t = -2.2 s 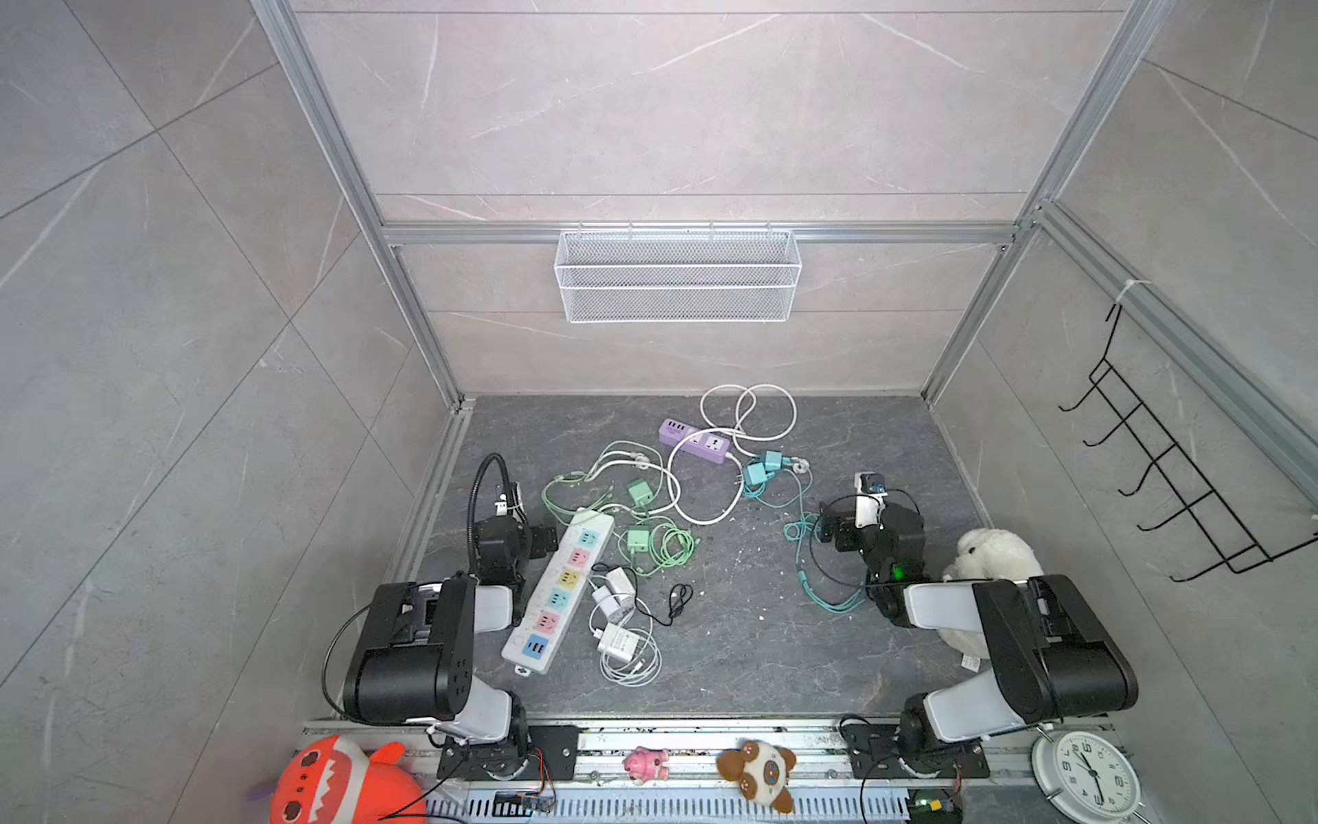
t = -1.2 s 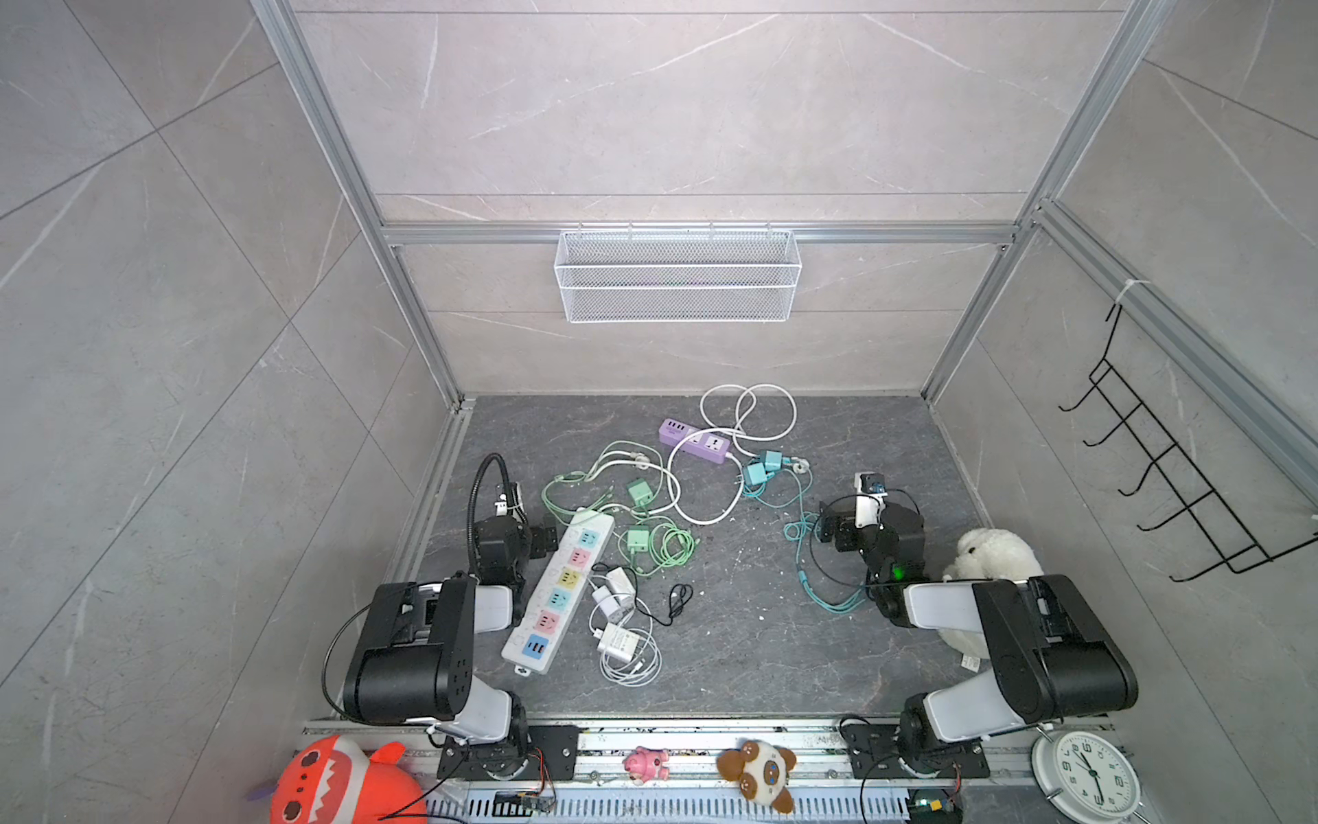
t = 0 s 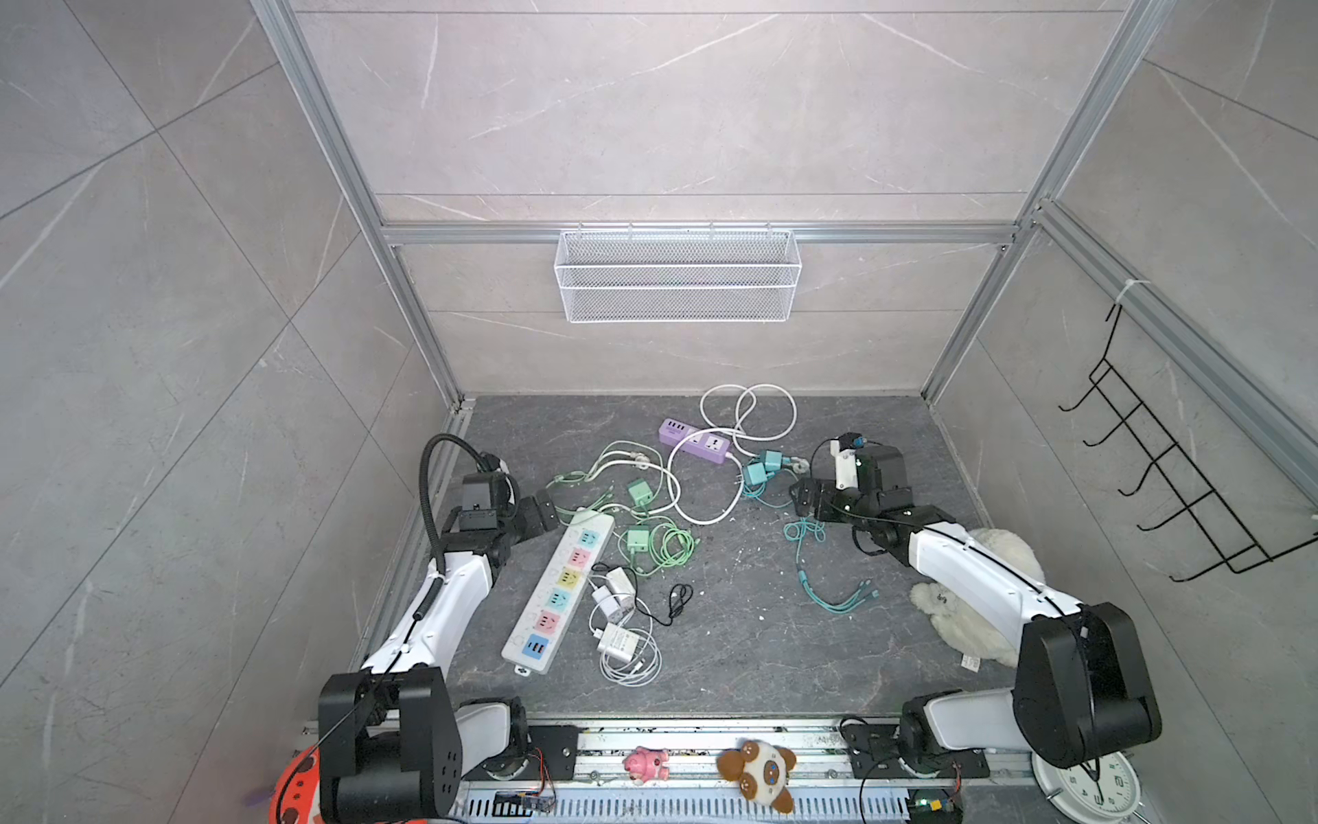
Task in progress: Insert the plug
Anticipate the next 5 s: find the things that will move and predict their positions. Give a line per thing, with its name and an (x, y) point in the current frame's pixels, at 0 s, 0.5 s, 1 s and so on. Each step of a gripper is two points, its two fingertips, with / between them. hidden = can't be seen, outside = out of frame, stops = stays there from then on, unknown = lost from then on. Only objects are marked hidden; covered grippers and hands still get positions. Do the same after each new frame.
white power strip with coloured sockets: (558, 591) (558, 591) (560, 592) (572, 586) (591, 572) (609, 555) (627, 537) stops
white charger with black cable: (620, 585) (620, 585) (620, 585) (628, 583) (643, 581) (664, 580) (686, 579) (710, 565) stops
small white charger with white cable: (607, 604) (607, 604) (607, 604) (612, 602) (624, 599) (653, 599) (682, 599) (705, 591) stops
large white charger with white cable: (618, 643) (618, 643) (618, 643) (625, 641) (639, 638) (657, 636) (676, 633) (678, 613) stops
green charger with green cable: (640, 492) (640, 492) (640, 492) (636, 486) (630, 474) (626, 461) (623, 448) stops
robot's left gripper: (504, 522)/(552, 504) (550, 559)/(600, 550) (550, 560)/(600, 555) (560, 555)/(601, 552) (575, 544)/(613, 532) (596, 525)/(626, 501) (607, 514)/(637, 491) (603, 519)/(642, 496) (597, 517)/(641, 501) (586, 544)/(635, 533) (584, 538)/(633, 528)
robot's right gripper: (791, 490)/(835, 494) (734, 530)/(778, 531) (682, 563)/(726, 553) (648, 591)/(693, 574) (657, 598)/(702, 581) (666, 596)/(706, 577) (680, 594)/(722, 580) (694, 562)/(736, 555) (694, 551)/(737, 544) (698, 551)/(739, 544) (702, 563)/(742, 558)

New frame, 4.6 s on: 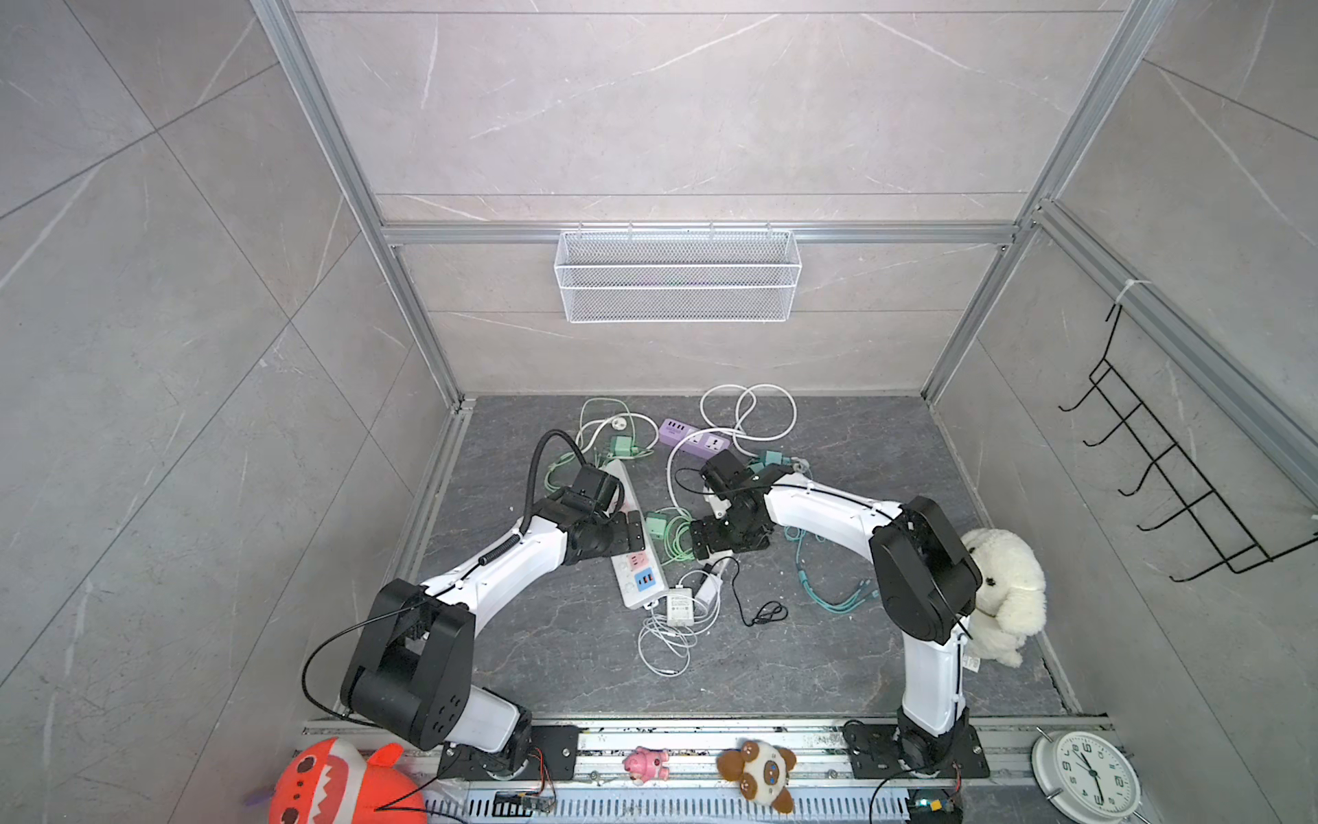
white charger with black cable: (717, 560) (715, 560) (713, 558) (707, 540) (701, 529) (682, 531) (653, 555) (639, 574) (643, 581) stops
robot's left gripper: (588, 547)/(637, 536) (582, 537)/(631, 528) (589, 530)/(638, 526) (597, 522)/(646, 521) (608, 518)/(656, 521) (570, 524)/(622, 522) (511, 555)/(563, 533) (517, 564)/(568, 540) (537, 566)/(587, 551) (574, 528)/(624, 545) (622, 523)/(645, 571)
robot's right gripper: (696, 554)/(737, 547) (705, 561)/(741, 558) (704, 557)/(741, 554) (703, 536)/(740, 536) (690, 513)/(725, 515) (677, 527)/(708, 519) (641, 571)/(661, 541) (633, 583)/(650, 549) (639, 599)/(659, 555) (674, 558)/(705, 523) (704, 541)/(743, 517)

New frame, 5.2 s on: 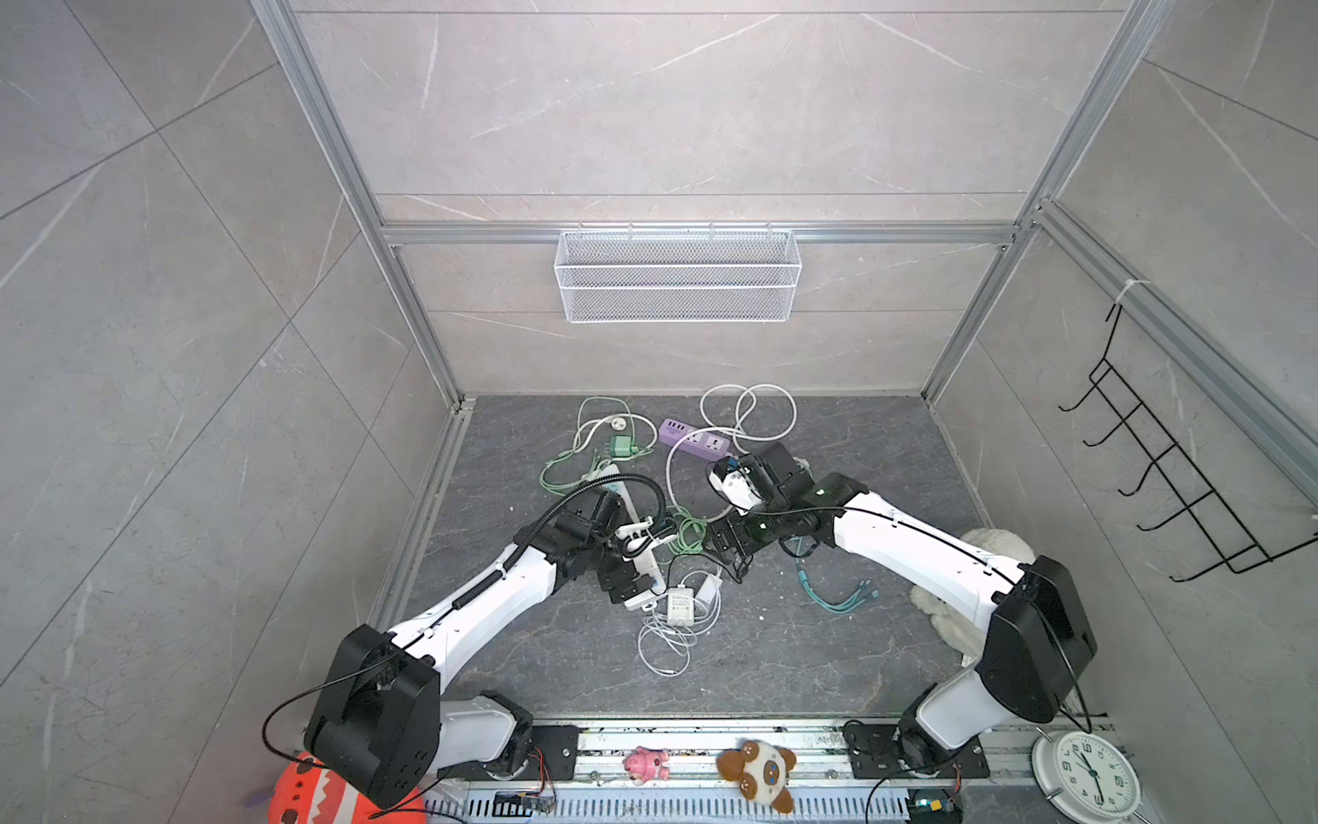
white charger with black cable: (647, 583) (647, 583) (648, 577) (659, 553) (678, 518) (687, 502) (689, 500) (687, 498) (686, 497) (689, 493) (694, 488)
robot's left gripper: (634, 532)/(651, 583) (640, 531)/(654, 573) (643, 540)/(656, 572) (643, 531)/(662, 556) (663, 497)/(692, 504) (674, 494)/(702, 486) (678, 485)/(704, 472) (677, 488)/(703, 474) (679, 486)/(703, 472) (678, 483)/(703, 469) (629, 486)/(669, 468)
robot's right gripper: (704, 547)/(742, 527) (705, 549)/(738, 532) (707, 547)/(739, 532) (718, 549)/(750, 535) (719, 528)/(746, 520) (704, 519)/(728, 521) (691, 511)/(714, 513) (681, 495)/(704, 497) stops

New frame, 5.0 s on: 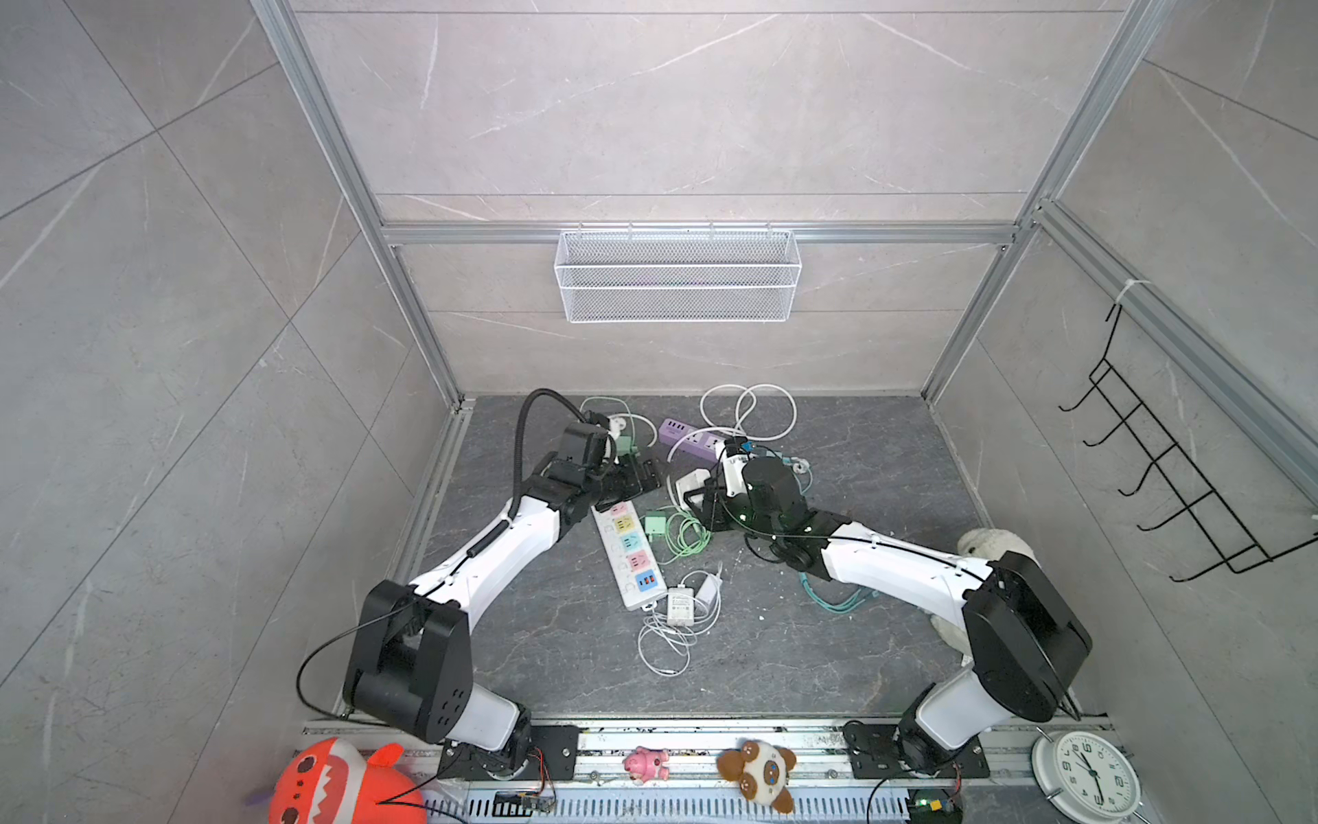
white power strip with coloured sockets: (628, 536) (628, 536) (628, 536) (628, 536) (630, 536) (657, 519) (673, 510) stops
white charger with black cable: (694, 488) (669, 523) (644, 557) (620, 587) (626, 591) (675, 569) (703, 542) (701, 524) (695, 519) stops
green charger with green cable: (655, 525) hidden hidden hidden (657, 521) (692, 494) hidden hidden hidden hidden hidden
robot's left gripper: (629, 486)/(669, 468) (569, 538)/(611, 516) (562, 527)/(600, 503) (562, 508)/(598, 485) (559, 504)/(595, 482) (564, 501)/(600, 481) (582, 503)/(619, 486) (572, 493)/(611, 479) stops
robot's right gripper: (685, 496)/(698, 495) (667, 525)/(680, 523) (643, 572)/(657, 568) (612, 591)/(626, 586) (616, 592)/(632, 586) (670, 574)/(686, 570) (702, 556)/(718, 554) (690, 516)/(707, 517) (680, 505)/(696, 507) stops

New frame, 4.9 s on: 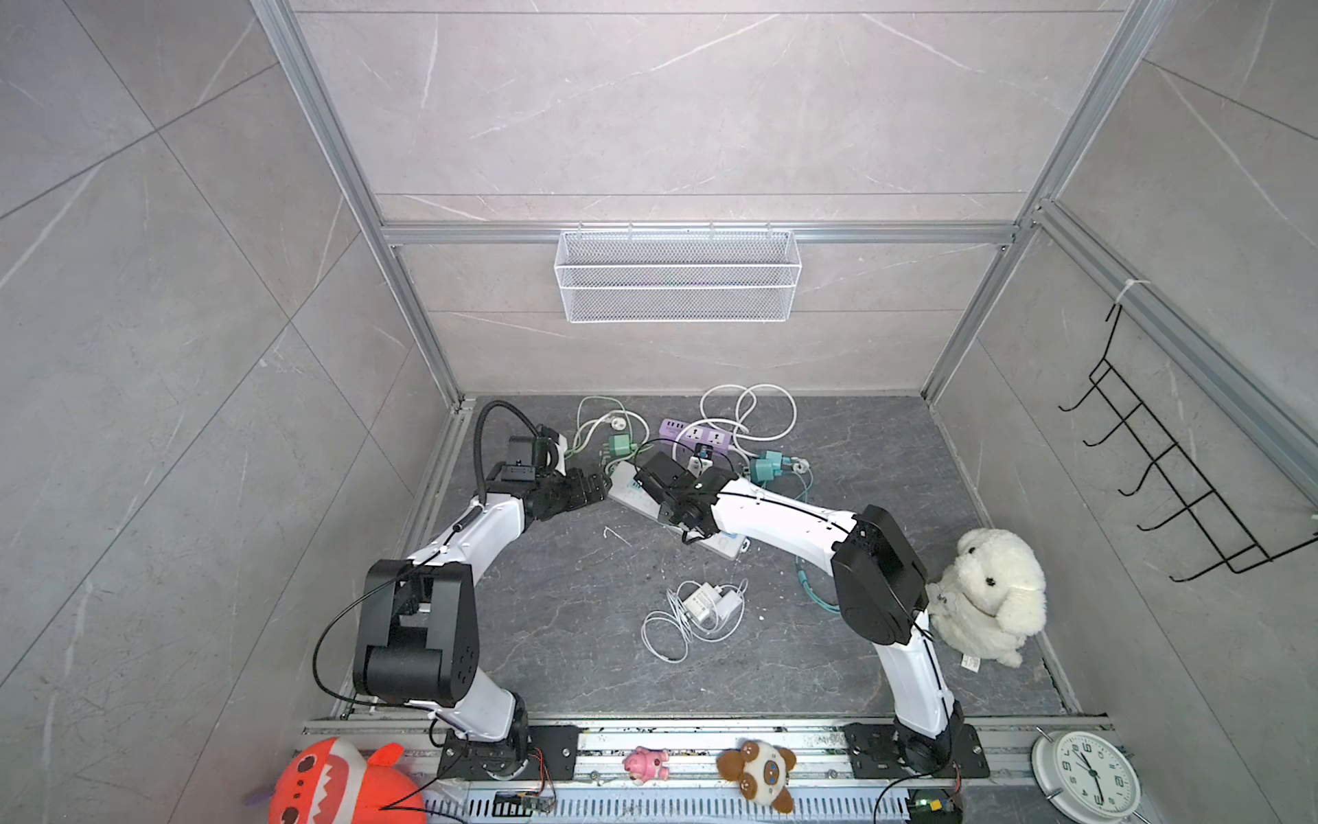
white power strip with coloured sockets: (675, 509) (675, 509) (675, 511) (677, 514) (682, 523) (686, 532) stops
robot's left gripper: (569, 498)/(609, 483) (568, 497)/(608, 483) (589, 469)/(627, 460) (611, 467)/(651, 461) (610, 493)/(646, 489) (602, 518)/(643, 516) (602, 511)/(647, 507) (599, 502)/(645, 498) stops
robot's right gripper: (682, 506)/(698, 509) (683, 505)/(698, 510) (687, 505)/(702, 510) (690, 506)/(704, 511) (698, 516)/(713, 519) (703, 521)/(718, 524) stops

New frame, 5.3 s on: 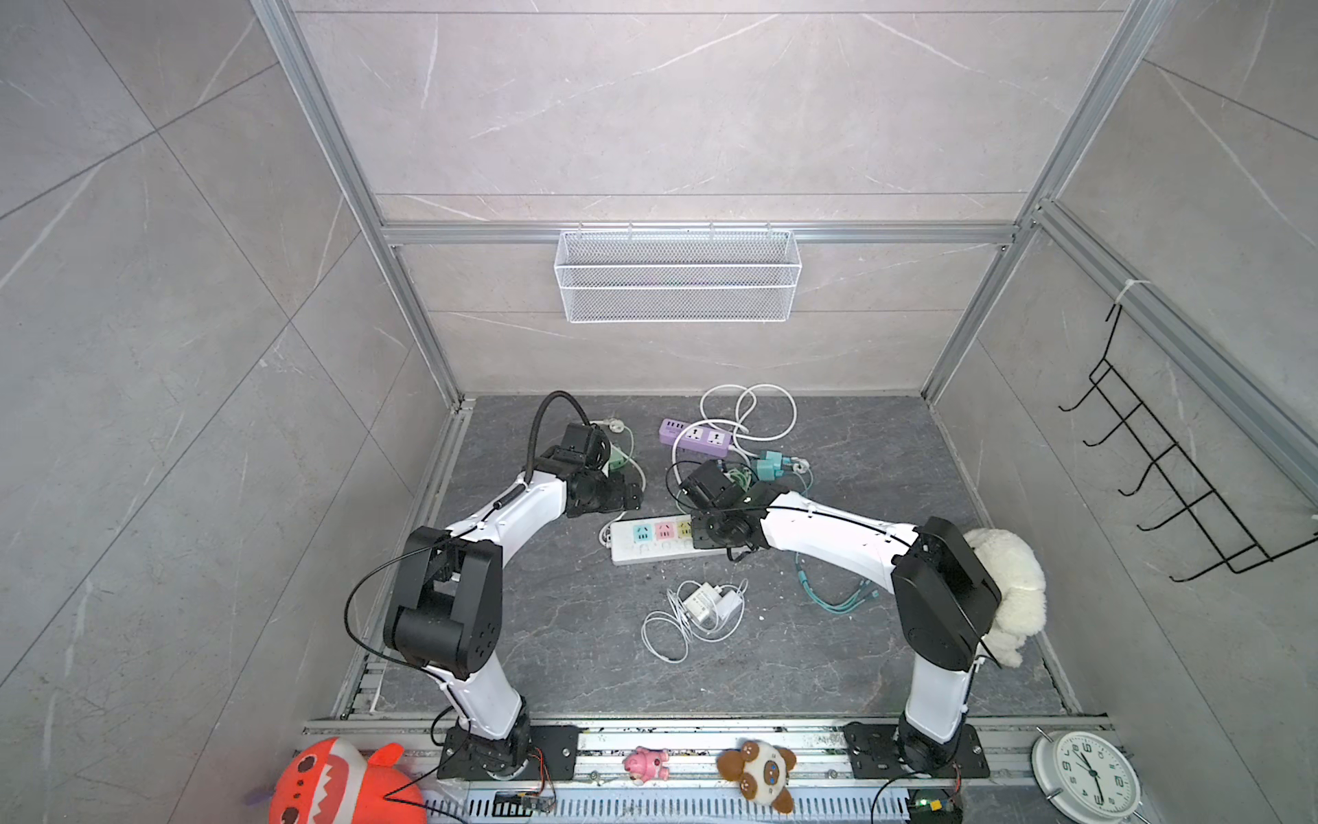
robot's left gripper: (596, 503)/(641, 498) (596, 503)/(641, 497) (596, 503)/(641, 497) (596, 503)/(641, 497) (592, 500)/(638, 495) (568, 503)/(616, 496) (578, 556)/(625, 550) (610, 562)/(657, 568) (654, 551)/(697, 569) (668, 557)/(705, 574) (668, 577)/(706, 594)
robot's right gripper: (703, 531)/(719, 530) (701, 529)/(717, 528) (703, 528)/(719, 527) (704, 530)/(720, 528) (703, 533)/(718, 531) (699, 529)/(715, 529) (698, 529)/(719, 528) (702, 534)/(734, 531) (750, 559)/(781, 558) (738, 566)/(766, 566) (729, 573)/(754, 574)

